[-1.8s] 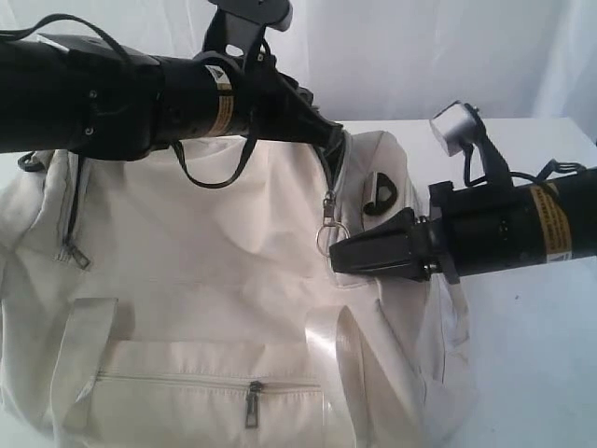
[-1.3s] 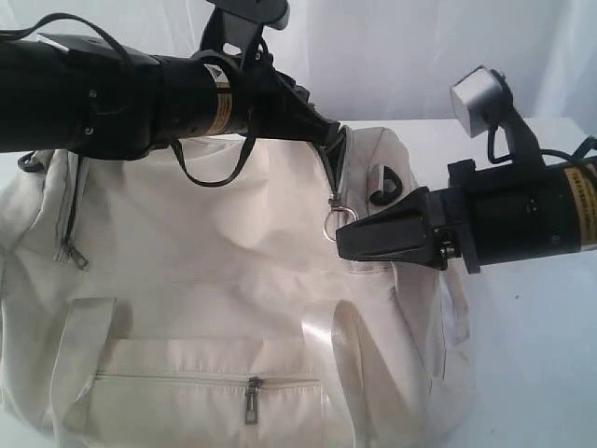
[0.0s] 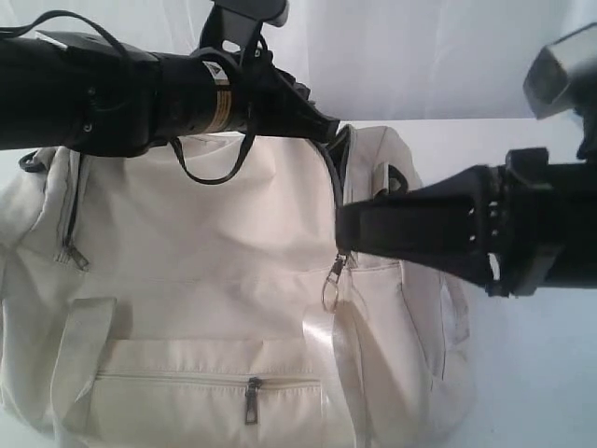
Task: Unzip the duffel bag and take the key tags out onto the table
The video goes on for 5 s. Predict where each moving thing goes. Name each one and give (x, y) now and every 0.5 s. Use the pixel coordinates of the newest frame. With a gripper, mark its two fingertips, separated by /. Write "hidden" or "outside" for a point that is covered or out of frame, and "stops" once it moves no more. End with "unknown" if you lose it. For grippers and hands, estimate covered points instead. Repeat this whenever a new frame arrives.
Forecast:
cream duffel bag: (231, 291) (231, 287) (231, 282) (231, 277) (231, 272) (231, 276) (231, 291) stops
robot's left gripper: (301, 96)/(304, 97) (323, 102)/(326, 103) (330, 70)/(340, 74) outside/(342, 8) outside outside outside/(1, 72) outside/(32, 170) outside/(25, 167) stops
robot's right gripper: (330, 230)/(348, 235) (360, 176)/(402, 139) (287, 135)/(314, 116) (294, 116)/(295, 116) (268, 170)/(269, 169) (274, 215)/(274, 214) (287, 338)/(291, 289) outside/(295, 394) outside/(269, 390) (285, 171)/(286, 170) (249, 214)/(249, 214)

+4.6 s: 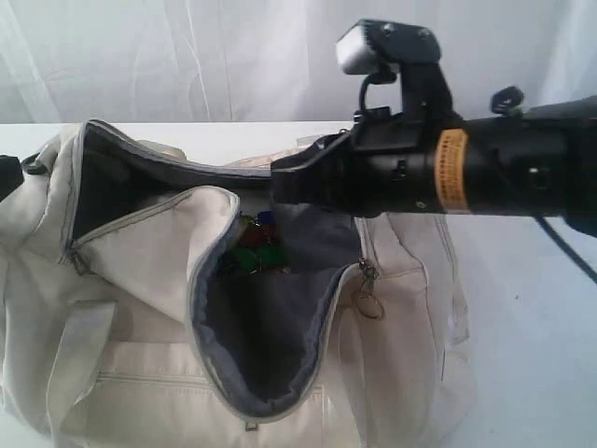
robot's left gripper: outside/(24, 166) outside/(23, 166) outside/(21, 165) outside/(33, 170) (91, 217)/(131, 216) (157, 209)/(194, 210) (183, 221)/(191, 222) (167, 202)/(171, 203) (130, 291)/(132, 292) (135, 351)/(138, 356) (129, 335)/(147, 371)
robot's right gripper: (272, 175)/(272, 175) (241, 217)/(241, 217) (92, 388)/(92, 388) (202, 159)/(202, 159) (211, 178)/(211, 178) (225, 140)/(225, 140) (225, 133)/(225, 133) (218, 123)/(218, 123) (185, 146)/(185, 146) (125, 282)/(125, 282) (109, 303)/(109, 303)

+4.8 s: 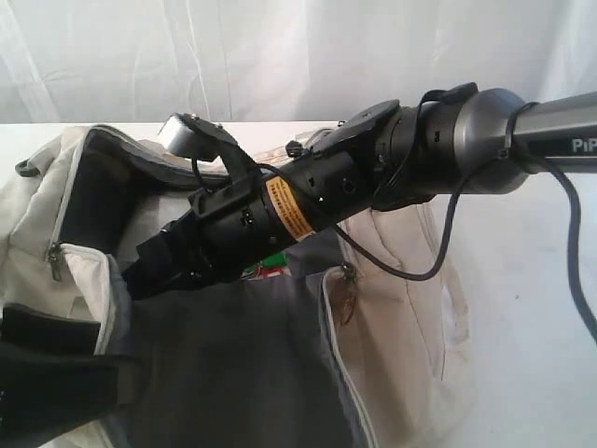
ring of colourful key tags: (225, 246) (225, 246) (225, 246) (224, 246) (223, 245) (222, 241) (221, 239) (221, 240) (220, 239) (221, 225) (226, 197)
robot's left gripper: (130, 343)/(147, 376) (115, 192)/(128, 226) outside outside outside outside outside outside outside stops
robot's right gripper: (120, 289)/(120, 289) (81, 377)/(81, 377) (119, 290)/(119, 290) (177, 233)/(217, 208) (196, 262)/(230, 233) (199, 268)/(205, 262) (204, 200)/(204, 200) (189, 259)/(229, 218) (196, 277)/(230, 242) (201, 264)/(217, 245) (213, 190)/(223, 180)

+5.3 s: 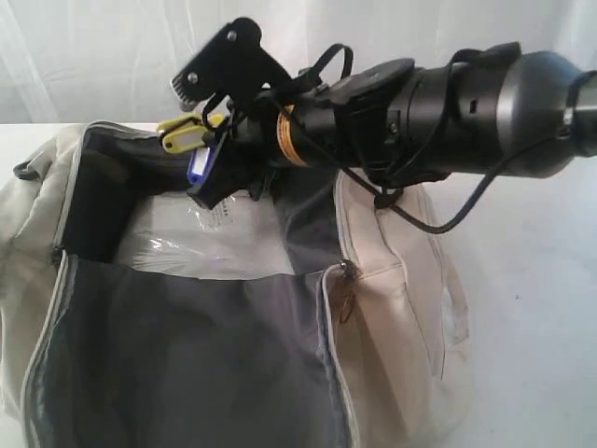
ring of colourful key tags: (224, 157) (303, 11) (511, 157) (517, 262) (521, 310) (527, 319) stops
robot's right gripper: (207, 146)/(218, 135) outside (488, 126)/(505, 116) (507, 264)/(520, 256) (483, 292)/(497, 283) (483, 257)/(536, 235) outside outside outside stops

